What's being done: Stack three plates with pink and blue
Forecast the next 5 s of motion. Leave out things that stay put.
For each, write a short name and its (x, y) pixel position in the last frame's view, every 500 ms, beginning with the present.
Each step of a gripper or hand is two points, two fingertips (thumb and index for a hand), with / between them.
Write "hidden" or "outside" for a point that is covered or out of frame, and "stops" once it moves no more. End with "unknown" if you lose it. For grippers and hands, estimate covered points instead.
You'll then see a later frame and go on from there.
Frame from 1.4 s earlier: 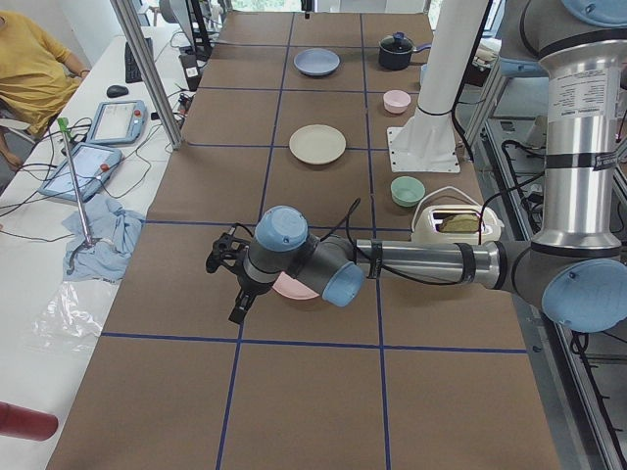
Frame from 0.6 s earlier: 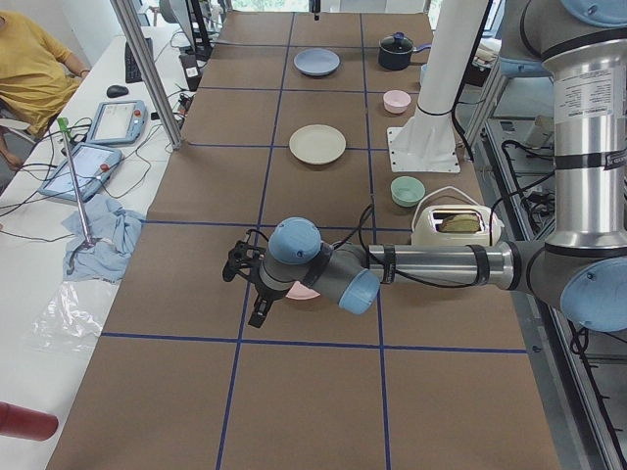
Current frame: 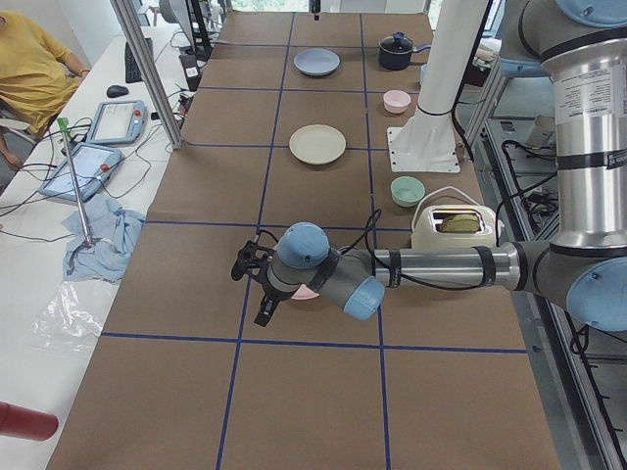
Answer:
pink plate: (302, 267) (302, 267) (302, 267) (302, 267) (302, 267) (304, 266) (308, 262) (313, 259) (315, 224) (317, 179) (318, 134)
human hand on the right: (80, 75)/(85, 78) (80, 75)/(85, 78) (80, 75)/(85, 78) (79, 76)/(83, 79) (75, 76)/(74, 81) (73, 76)/(72, 82) (75, 76)/(74, 82) (76, 76)/(77, 82) (78, 76)/(80, 81) (79, 76)/(82, 80) (80, 75)/(85, 78)
robot's left gripper: (261, 316)/(276, 285) (276, 315)/(287, 284) (288, 308)/(296, 279) (302, 303)/(309, 276) (303, 306)/(310, 282) (303, 304)/(307, 287) (306, 299)/(307, 295) (305, 290)/(306, 287) (303, 259)/(304, 257) (301, 200)/(301, 199) (318, 155)/(318, 154)

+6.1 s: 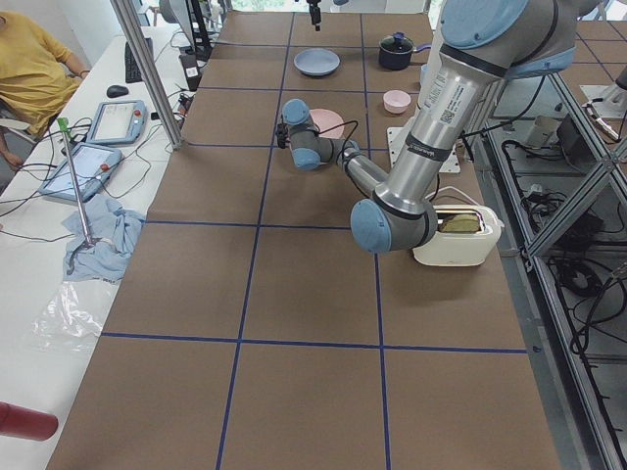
pink plate: (316, 128) (317, 131) (318, 133) (319, 136) (318, 139) stops
robot's left gripper: (316, 151)/(316, 150) (312, 152)/(312, 151) (314, 154)/(314, 153) (318, 157)/(318, 156) (319, 159)/(319, 154) (315, 155)/(316, 136) (308, 151)/(309, 130) stops
robot's right gripper: (319, 28)/(316, 23) (319, 29)/(316, 23) (319, 29)/(316, 23) (319, 29)/(316, 24) (319, 29)/(316, 24) (319, 32)/(316, 26) (318, 36)/(317, 30) (318, 45)/(318, 39) (318, 48)/(319, 43) (319, 52)/(319, 48) (319, 51)/(319, 51)

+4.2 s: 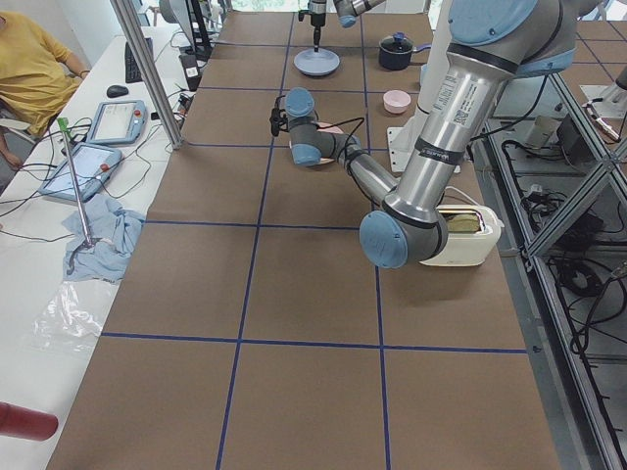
blue plate: (316, 62) (316, 63) (316, 64) (310, 67) (310, 93) (313, 129) (317, 132) (320, 135) stops
robot's left gripper: (305, 148)/(306, 127) (306, 148)/(307, 128) (307, 150)/(308, 129) (305, 169)/(306, 148) (305, 183)/(308, 162) (306, 184)/(308, 163) (306, 184)/(308, 163) (306, 185)/(308, 164) (306, 185)/(308, 164) (301, 194)/(306, 173) (284, 228)/(294, 208)
robot's right gripper: (318, 50)/(319, 45) (319, 52)/(319, 50) (317, 51)/(317, 51) (309, 60)/(309, 60) (308, 92)/(309, 92) (322, 114)/(322, 113) (328, 118)/(328, 118) (328, 119)/(329, 119) (326, 119)/(329, 117) (313, 105)/(320, 101) (304, 80)/(308, 73)

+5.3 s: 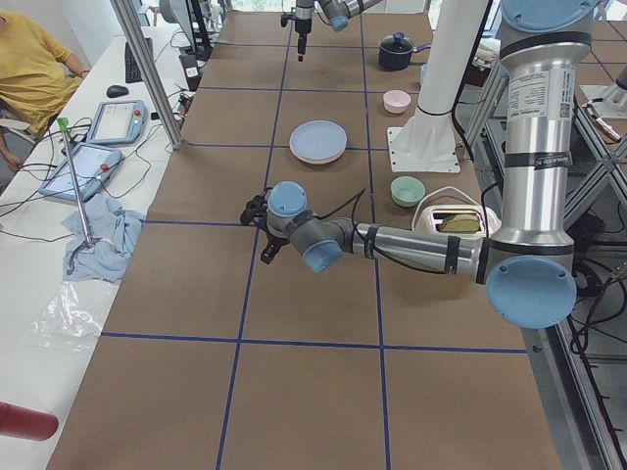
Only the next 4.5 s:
human hand on the right: (80, 75)/(85, 78) (74, 73)/(78, 78) (67, 71)/(70, 78) (64, 70)/(67, 78) outside outside outside (47, 43)/(39, 43) (80, 75)/(85, 78) (80, 75)/(85, 78)
robot's left gripper: (269, 258)/(283, 238) (248, 314)/(268, 288) (246, 328)/(265, 298) (244, 325)/(263, 295) (242, 320)/(261, 290) (244, 317)/(263, 287) (244, 316)/(263, 286) (244, 314)/(262, 284) (246, 315)/(265, 285) (249, 326)/(267, 296)
robot's right gripper: (302, 59)/(304, 52) (306, 26)/(306, 19) (309, 15)/(308, 8) (308, 12)/(307, 5) (308, 11)/(306, 4) (309, 9)/(308, 2) (311, 6)/outside (314, 6)/outside stops

